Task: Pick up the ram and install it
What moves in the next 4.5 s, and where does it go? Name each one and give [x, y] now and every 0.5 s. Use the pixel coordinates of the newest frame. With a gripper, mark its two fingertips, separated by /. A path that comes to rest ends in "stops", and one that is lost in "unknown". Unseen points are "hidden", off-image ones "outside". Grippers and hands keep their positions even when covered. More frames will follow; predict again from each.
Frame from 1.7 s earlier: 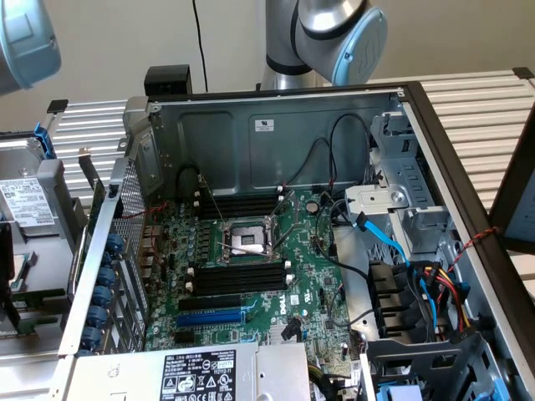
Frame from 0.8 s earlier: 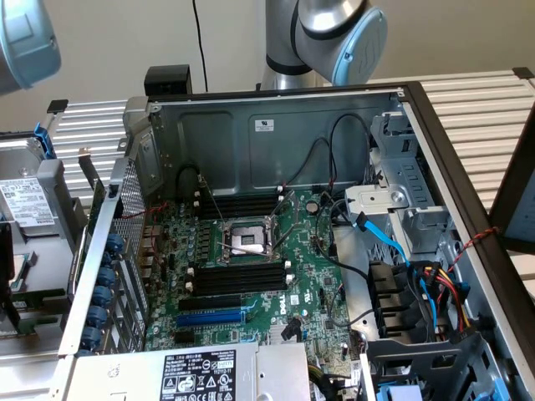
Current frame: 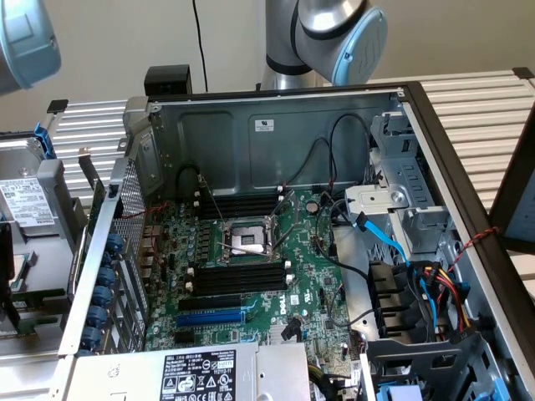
green RAM stick: [25, 326] [24, 323] [24, 320] [23, 317] [22, 314] [21, 313] [21, 310] [18, 302] [17, 297] [16, 295]
robot gripper: [18, 329]/[18, 324] [16, 326]/[16, 321] [14, 324]/[15, 319] [12, 321]/[13, 316] [10, 319]/[11, 314] [8, 317]/[9, 312] [6, 314]/[7, 309] [1, 305]/[2, 300] outside outside

